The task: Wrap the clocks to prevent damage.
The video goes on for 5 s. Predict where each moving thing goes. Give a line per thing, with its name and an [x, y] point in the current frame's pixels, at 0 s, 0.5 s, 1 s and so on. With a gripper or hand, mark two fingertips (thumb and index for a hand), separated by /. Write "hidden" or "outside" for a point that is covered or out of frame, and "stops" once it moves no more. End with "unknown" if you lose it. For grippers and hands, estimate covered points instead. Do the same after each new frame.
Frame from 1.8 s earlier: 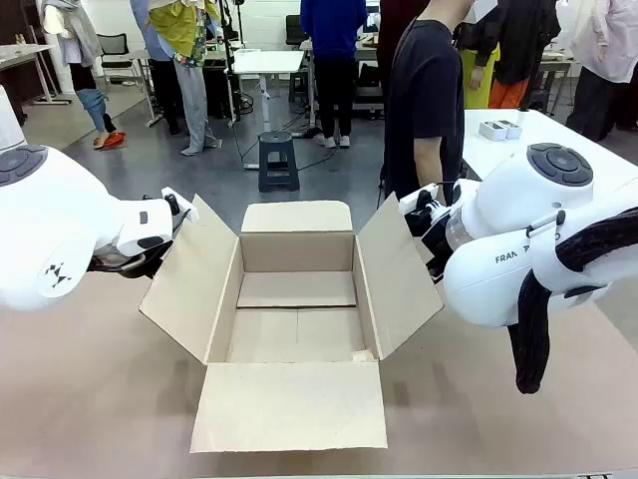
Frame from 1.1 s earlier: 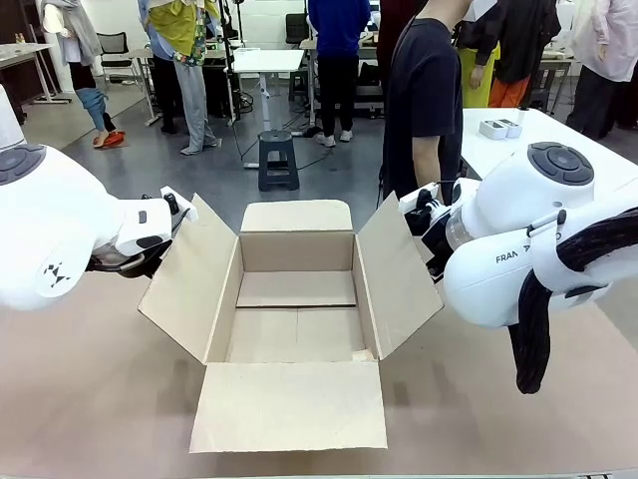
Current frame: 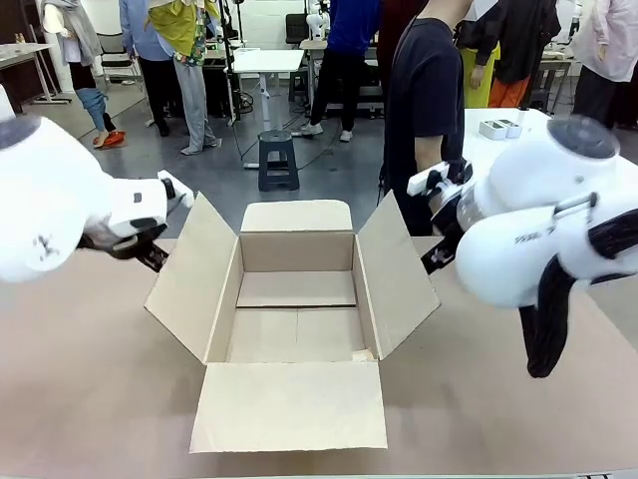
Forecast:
small white clock: [492, 131] hidden hidden hidden hidden hidden [533, 152] [536, 152] hidden hidden hidden
small white clock: [508, 129] hidden hidden hidden [508, 129] hidden [547, 141] [560, 152] hidden hidden hidden
clear bubble wrap: hidden hidden [462, 200] hidden [496, 154] [522, 163] [532, 166] [537, 168] [541, 164] [546, 159] [548, 157]
hand on the left: outside outside [464, 186]/[459, 197] outside [515, 128]/[520, 133] [552, 140]/[557, 147] [556, 150]/[561, 157] [569, 153]/[576, 160] [582, 152]/[590, 158] [593, 147]/[601, 152] [594, 151]/[602, 156]
hand on the right: outside outside outside outside outside outside [539, 136]/[556, 135] [554, 146]/[575, 148] [553, 139]/[572, 141] [549, 129]/[566, 129] [538, 125]/[551, 124]
robot's left gripper: [184, 282]/[152, 261] [159, 210]/[125, 188] [152, 190]/[116, 169] [152, 186]/[128, 165] [120, 149]/[129, 139] [111, 122]/[130, 115] [87, 121]/[111, 113] [93, 126]/[116, 118] [91, 125]/[114, 117] [106, 125]/[114, 122] [105, 117]/[108, 115]
robot's right gripper: [450, 252]/[416, 274] [500, 177]/[456, 198] [515, 159]/[466, 182] [495, 141]/[459, 160] [492, 119]/[492, 123] [508, 106]/[518, 111] [516, 115]/[526, 121] [519, 116]/[530, 122] [520, 116]/[530, 122] [516, 121]/[519, 123] [512, 120]/[513, 121]

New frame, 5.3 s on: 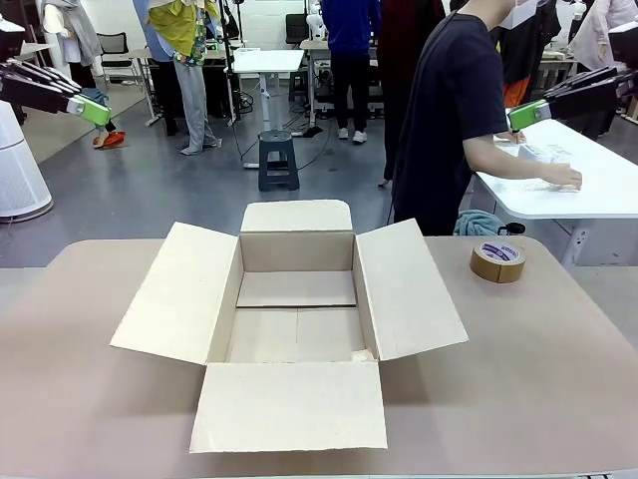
hand on the left: [573, 175]/[581, 183] [530, 179]/[536, 186] [583, 151]/[591, 155] [568, 165]/[578, 173] [546, 167]/[554, 175] outside outside outside outside outside outside
hand on the right: [514, 140]/[524, 140] outside [511, 131]/[523, 126] [519, 139]/[531, 140] outside [533, 153]/[550, 148] outside outside outside outside outside
robot's left gripper: [106, 117]/[107, 116] [104, 117]/[104, 117] [110, 114]/[110, 114] [153, 173]/[153, 173] [161, 218]/[161, 218] [160, 212]/[160, 212] [155, 226]/[155, 225] [163, 250]/[163, 249] [157, 265]/[157, 265] [162, 275]/[162, 275] [168, 289]/[168, 289]
robot's right gripper: [509, 124]/[509, 124] [508, 129]/[508, 129] [507, 129]/[507, 129] [417, 189]/[417, 189] [426, 225]/[425, 225] [420, 219]/[420, 219] [425, 249]/[425, 249] [414, 267]/[414, 267] [415, 280]/[415, 280] [416, 281]/[416, 281] [416, 300]/[416, 300]

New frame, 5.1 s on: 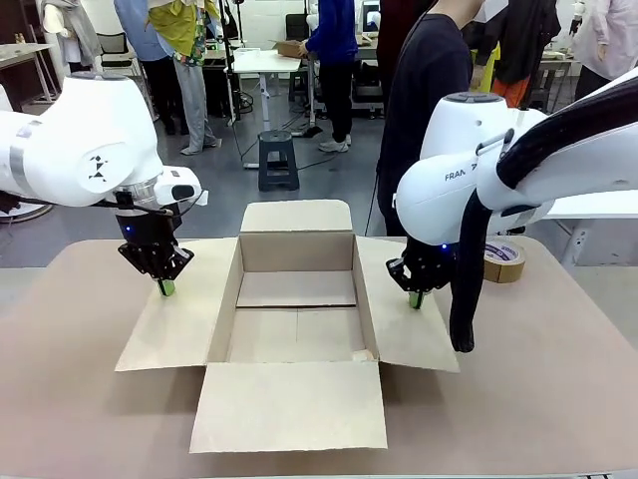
small white clock: hidden hidden hidden hidden hidden [376, 160] [312, 164] [283, 211] [275, 286] [276, 308] [276, 308]
small white clock: hidden hidden hidden hidden hidden hidden [345, 165] [322, 212] [314, 288] [314, 309] [314, 309]
clear bubble wrap: hidden hidden hidden hidden hidden [389, 158] [328, 160] [302, 205] [293, 281] [294, 303] [294, 301]
hand on the left: outside outside outside outside outside [376, 147]/[380, 154] [314, 143]/[308, 157] [285, 180]/[275, 199] [279, 248]/[266, 266] [265, 254]/[251, 271] [244, 227]/[241, 240]
hand on the right: outside outside outside outside outside [396, 145]/[405, 159] [354, 146]/[359, 169] [327, 185]/[338, 204] [304, 244]/[323, 262] [326, 251]/[338, 269] [361, 234]/[368, 246]
robot's left gripper: [168, 291]/[168, 291] [178, 303]/[178, 303] stops

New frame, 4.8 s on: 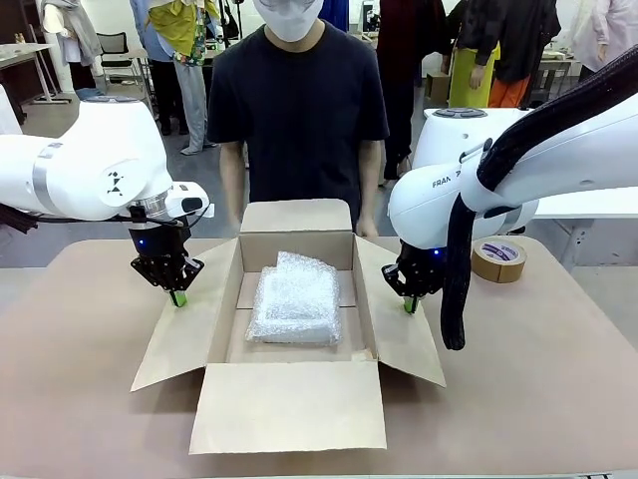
cardboard box: [292, 328] [292, 328] [292, 326] [292, 324] [292, 325] [292, 330] [292, 330] [296, 315] stops
hand on the left: [242, 224]/[239, 237] [246, 232]/[244, 244] [257, 225]/[255, 238] [268, 218]/[265, 231] [274, 212]/[270, 225] [272, 207]/[266, 220] [244, 275]/[218, 304] [202, 360]/[183, 370] [230, 309]/[226, 333] [238, 248]/[229, 268] [247, 241]/[245, 253]
hand on the right: [359, 232]/[367, 244] [365, 237]/[371, 249] [359, 227]/[364, 241] [353, 217]/[356, 233] [336, 218]/[343, 235] [304, 233]/[319, 251] [304, 233]/[320, 249] [304, 235]/[326, 251] [301, 252]/[332, 272] [299, 277]/[332, 313] [299, 280]/[332, 315]
robot's left gripper: [179, 303]/[179, 303] [179, 303]/[179, 303] [142, 245]/[142, 245] [78, 232]/[78, 232] [87, 240]/[87, 240] [23, 253]/[23, 253] [12, 249]/[12, 249] stops
robot's right gripper: [409, 308]/[409, 308] [410, 308]/[409, 308] [464, 261]/[463, 261] [525, 244]/[525, 244] [519, 242]/[519, 242] [527, 247]/[527, 247] [536, 254]/[536, 254] stops

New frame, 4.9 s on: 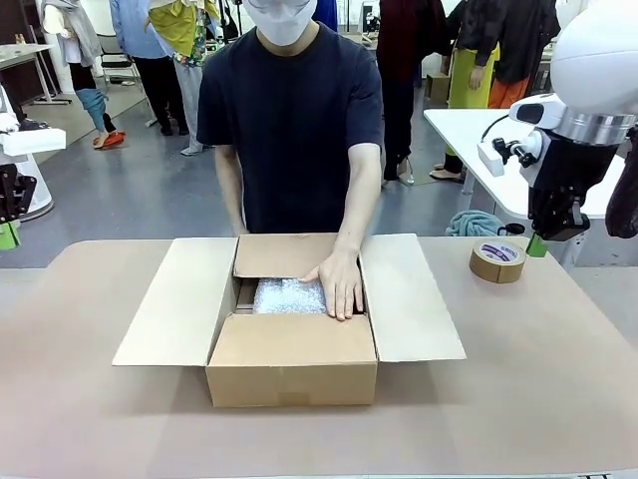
cardboard box: [292, 314] [292, 314] [292, 314] [292, 314] [292, 314] [292, 314] [292, 314] [292, 313] [292, 311] [307, 312] [318, 314]
robot's left gripper: [10, 249]/[10, 249] [42, 252]/[42, 252] [90, 307]/[90, 306] [90, 302]/[90, 302] [100, 298]/[100, 297] [143, 301]/[143, 301] [164, 316]/[164, 315] [168, 297]/[168, 296] [182, 279]/[182, 279] [205, 246]/[205, 246] [227, 260]/[227, 260]

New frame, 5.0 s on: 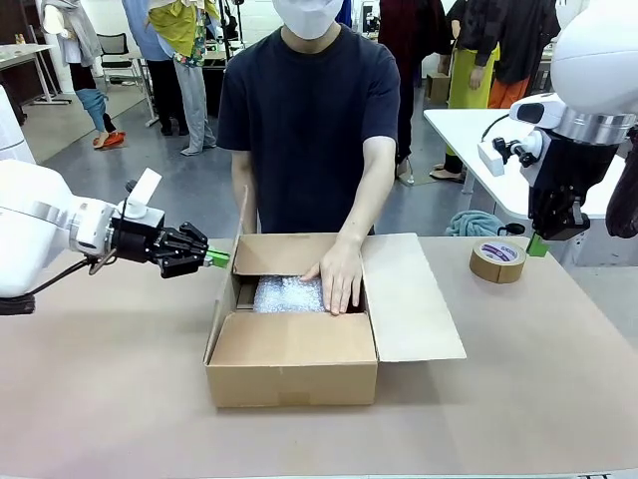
hand on the right: [299, 278]/[327, 310] [300, 277]/[327, 308] [301, 280]/[326, 311] [325, 166]/[313, 176] [361, 239]/[367, 252] [359, 239]/[365, 252] [357, 239]/[363, 252] outside outside outside outside
robot's left gripper: [227, 260]/[227, 260] [239, 269]/[239, 269] [249, 282]/[249, 282] stops
robot's right gripper: [536, 253]/[536, 254] [536, 253]/[536, 254] [536, 253]/[536, 254] [536, 253]/[536, 254] [536, 253]/[536, 254] [536, 253]/[536, 254] [485, 237]/[485, 238] [465, 266]/[465, 266] [464, 265]/[464, 265] [462, 279]/[462, 279] [442, 295]/[442, 295]

